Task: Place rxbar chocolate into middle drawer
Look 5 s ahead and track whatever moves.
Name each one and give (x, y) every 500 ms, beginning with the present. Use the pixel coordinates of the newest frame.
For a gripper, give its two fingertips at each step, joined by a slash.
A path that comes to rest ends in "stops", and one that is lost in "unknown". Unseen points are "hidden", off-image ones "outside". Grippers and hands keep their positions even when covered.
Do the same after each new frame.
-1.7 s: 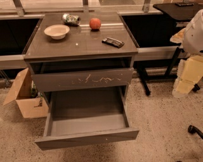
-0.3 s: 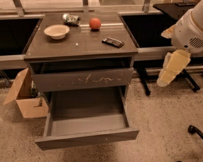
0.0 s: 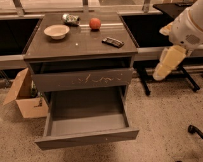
robot gripper with yellow fingers: (157, 78)/(161, 31) (144, 59)/(153, 20) (136, 50)/(147, 17) (128, 47)/(142, 18) (121, 45)/(135, 21) (117, 44)/(131, 23) (113, 44)/(127, 25) (109, 45)/(123, 27) (107, 47)/(121, 30) (106, 48)/(121, 31) (106, 47)/(118, 34)

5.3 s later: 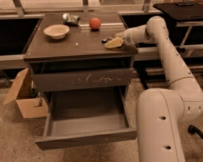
black rxbar chocolate bar: (113, 42) (112, 42) (111, 40) (110, 41) (108, 41) (108, 43) (110, 51) (110, 63) (109, 73) (109, 84) (108, 95)
robot gripper with yellow fingers: (106, 46)/(116, 35) (106, 44)/(114, 36) (107, 42)/(110, 36) (106, 42)/(109, 35) (104, 42)/(107, 35) (104, 44)/(106, 37) (106, 53)/(107, 44) (106, 65)/(107, 56) (106, 76)/(107, 66) (107, 86)/(107, 77) (108, 97)/(107, 87)

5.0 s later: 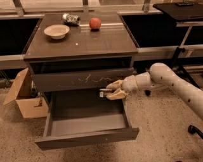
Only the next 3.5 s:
black rxbar chocolate bar: (108, 95) (107, 99) (106, 101) (103, 104) (100, 107) (98, 110) (96, 112) (96, 113)
robot gripper with yellow fingers: (108, 97)/(107, 87) (106, 102)/(106, 93) (105, 104)/(105, 95) (102, 108)/(101, 99) (99, 110)/(98, 102) (97, 113)/(95, 104) (95, 115)/(94, 107) (95, 116)/(94, 108)

